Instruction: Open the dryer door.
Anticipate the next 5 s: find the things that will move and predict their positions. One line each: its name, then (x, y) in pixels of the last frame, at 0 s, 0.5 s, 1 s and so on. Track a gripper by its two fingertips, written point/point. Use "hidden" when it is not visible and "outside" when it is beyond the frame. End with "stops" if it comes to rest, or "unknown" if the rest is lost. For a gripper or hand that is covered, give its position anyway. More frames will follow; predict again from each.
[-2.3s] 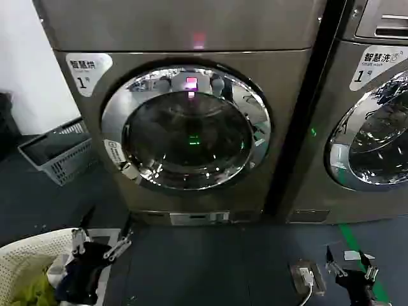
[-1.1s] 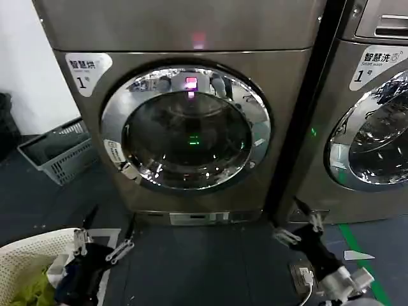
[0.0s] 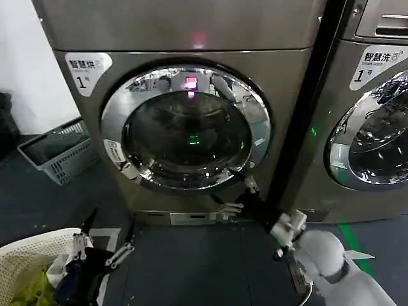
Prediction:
round chrome and glass dryer door: (186, 128) (186, 128) (186, 128) (186, 128) (186, 128) (186, 128) (186, 128) (186, 128) (186, 128) (184, 131) (180, 135)
left gripper: (97, 208)/(135, 215) (96, 208)/(133, 217) (93, 208)/(131, 218) (90, 207)/(129, 216) (88, 207)/(127, 216) (87, 207)/(126, 217) (87, 207)/(126, 217) (86, 208)/(126, 217) (86, 208)/(126, 218) (78, 207)/(119, 215) (63, 206)/(104, 214)
right gripper: (210, 194)/(228, 169) (182, 180)/(207, 153) (157, 171)/(186, 143) (141, 168)/(166, 143) (126, 165)/(151, 143) (116, 163)/(142, 141) (112, 161)/(136, 140) (110, 164)/(129, 141) (108, 168)/(125, 144) (103, 178)/(120, 151) (97, 190)/(115, 159)

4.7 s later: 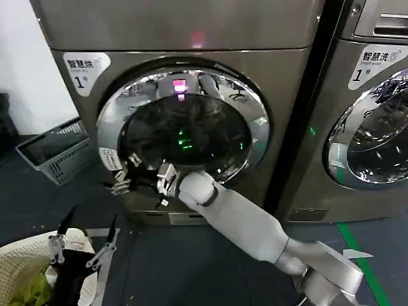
round chrome and glass dryer door: (183, 133) (178, 137) (176, 144) (179, 154) (183, 164) (188, 175) (198, 187) (248, 206) (292, 212) (319, 210) (338, 202)
left gripper: (75, 206)/(116, 214) (55, 206)/(96, 214) (20, 201)/(65, 206) (30, 193)/(72, 200) (57, 187)/(95, 207) (89, 182)/(121, 219) (128, 185)/(157, 223) (146, 185)/(173, 212) (191, 179)/(213, 207) (233, 182)/(254, 211) (275, 179)/(294, 211)
right gripper: (101, 183)/(118, 154) (94, 195)/(113, 162) (91, 213)/(110, 173) (114, 229)/(123, 189) (137, 243)/(136, 204) (159, 255)/(149, 219) (213, 226)/(214, 185) (305, 198)/(328, 171) outside outside outside

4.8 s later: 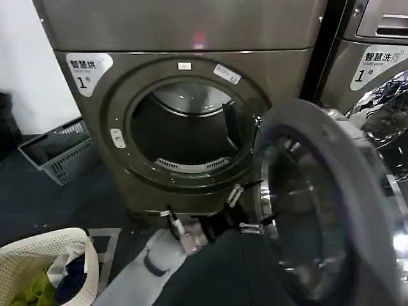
round chrome and glass dryer door: (333, 207) (347, 194) (351, 183) (352, 178) stops
left gripper: (263, 180)/(282, 212) (294, 177)/(311, 209) (303, 170)/(319, 202) (296, 175)/(312, 207) (239, 182)/(258, 211) (159, 196)/(183, 214) (85, 228)/(117, 228) (46, 252)/(68, 247) (41, 258)/(62, 254) (36, 264)/(57, 261) (31, 270)/(51, 267)

